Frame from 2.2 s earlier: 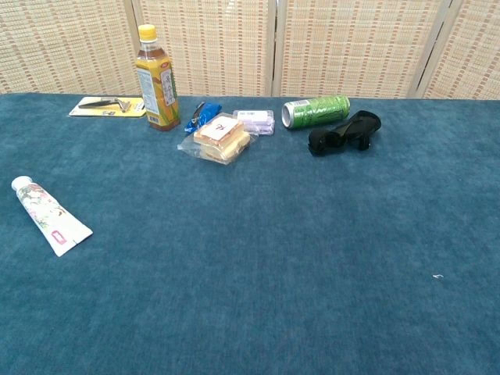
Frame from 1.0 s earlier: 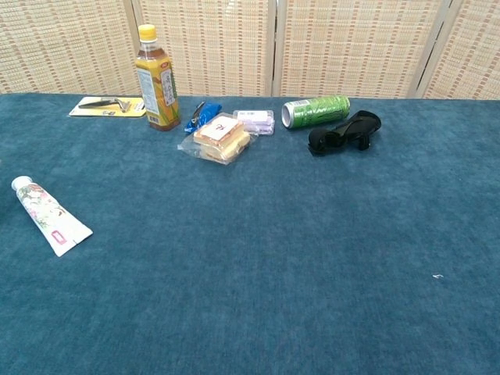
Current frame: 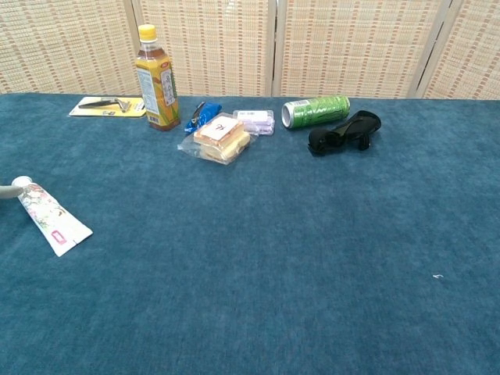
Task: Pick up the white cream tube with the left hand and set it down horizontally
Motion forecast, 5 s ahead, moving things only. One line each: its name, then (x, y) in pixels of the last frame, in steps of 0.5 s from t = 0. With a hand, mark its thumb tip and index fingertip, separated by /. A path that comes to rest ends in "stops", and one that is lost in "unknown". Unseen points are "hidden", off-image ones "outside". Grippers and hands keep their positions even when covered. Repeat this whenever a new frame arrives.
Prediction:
white floral cream tube: (52, 216) (65, 230) (64, 243) (64, 248) (64, 248) (64, 248) (60, 239) (55, 230) (58, 226) (65, 222) (65, 222)
left robot hand: (22, 191)/(0, 179) (72, 189)/(47, 179) (118, 206)/(101, 194) (121, 233)/(137, 198) (88, 260)/(145, 192) (84, 265)/(140, 196) (69, 252)/(122, 186) (55, 237)/(106, 173) (49, 233)/(98, 170) (45, 232)/(92, 170) (52, 241)/(85, 204)

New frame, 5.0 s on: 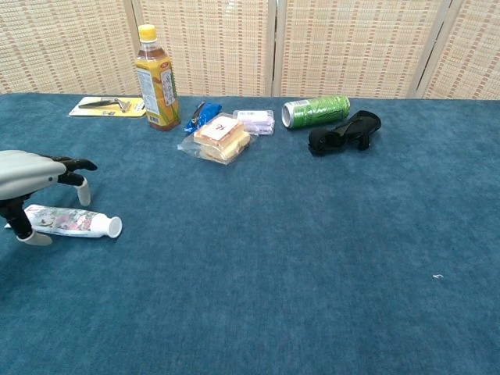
white floral cream tube: (65, 222) (62, 222) (63, 221) (57, 211) (51, 197) (63, 168) (91, 155) (108, 150) (123, 150) (129, 155) (126, 155)
left robot hand: (52, 241)/(85, 204) (59, 235)/(79, 210) (63, 232)/(79, 210) (63, 219)/(71, 200) (63, 200)/(64, 185) (72, 173)/(75, 153) (101, 159)/(105, 135) (118, 155)/(125, 127) (132, 155)/(142, 124) (139, 160)/(150, 128) (136, 160)/(147, 129)
right robot hand: outside outside outside outside outside outside (498, 152)/(408, 54) (400, 173)/(308, 102) (314, 176)/(235, 126) (289, 174)/(215, 128) (282, 180)/(208, 137)

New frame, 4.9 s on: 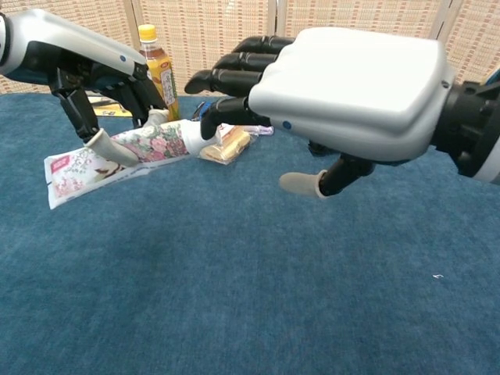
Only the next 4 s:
white floral cream tube: (128, 155) (120, 154) (114, 155) (109, 154) (105, 151) (88, 164) (94, 186) (101, 198) (101, 198)
left robot hand: (137, 161)/(148, 130) (135, 158)/(145, 127) (130, 159)/(141, 128) (123, 159)/(135, 128) (118, 156)/(129, 125) (97, 169)/(105, 147) (69, 171)/(87, 158) (23, 135)/(46, 118) outside
right robot hand: (280, 181)/(207, 138) (286, 176)/(216, 135) (291, 172)/(225, 132) (300, 163)/(235, 122) (311, 150)/(247, 106) (396, 100)/(333, 46) (463, 83)/(402, 25) outside outside

